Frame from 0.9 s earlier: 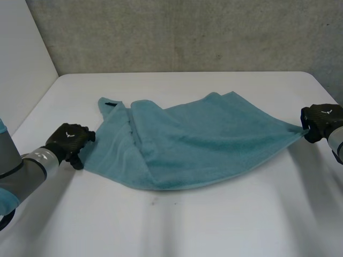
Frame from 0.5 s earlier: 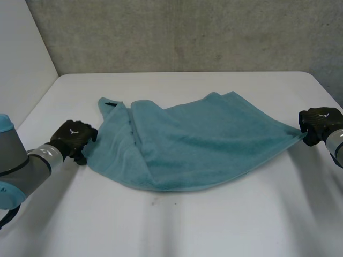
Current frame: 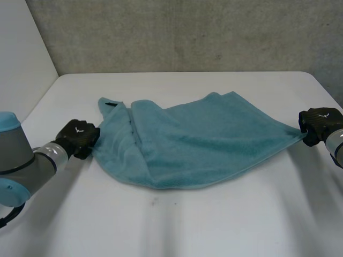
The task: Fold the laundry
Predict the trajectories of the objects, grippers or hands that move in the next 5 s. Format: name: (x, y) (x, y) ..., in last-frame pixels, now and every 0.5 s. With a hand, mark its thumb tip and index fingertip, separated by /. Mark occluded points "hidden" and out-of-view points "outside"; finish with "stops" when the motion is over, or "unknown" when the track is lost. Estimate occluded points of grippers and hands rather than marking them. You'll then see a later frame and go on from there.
teal towel: (188, 143) (179, 153) (176, 148) (177, 139) (179, 135) (181, 132) (177, 131) (230, 140) (180, 141) stops
left robot hand: (88, 153)/(95, 144) (44, 177)/(52, 165) (44, 153)/(50, 138) (62, 130)/(67, 107) (72, 129)/(78, 94) (83, 135)/(88, 91) (88, 147)/(91, 102) (84, 143)/(87, 97) (81, 140)/(85, 93) (108, 134)/(115, 87) (133, 142)/(142, 96)
right robot hand: (306, 140)/(303, 131) (325, 164)/(318, 156) (315, 146)/(305, 135) (301, 131)/(291, 112) (298, 136)/(287, 107) (295, 144)/(285, 113) (300, 143)/(297, 133) outside (147, 132)/(132, 117) (199, 124)/(187, 86) (237, 151)/(227, 130)

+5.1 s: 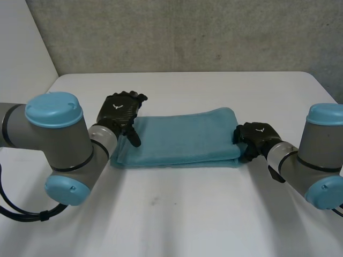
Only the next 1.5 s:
teal towel: (179, 140) (188, 143) (181, 145) (176, 147)
left robot hand: (138, 144)/(147, 99) (121, 141)/(126, 91) (145, 140)/(152, 91) (160, 139)/(167, 92)
right robot hand: (244, 158)/(235, 142) (222, 109)/(212, 96) (205, 121)/(195, 90) (196, 129)/(185, 87)

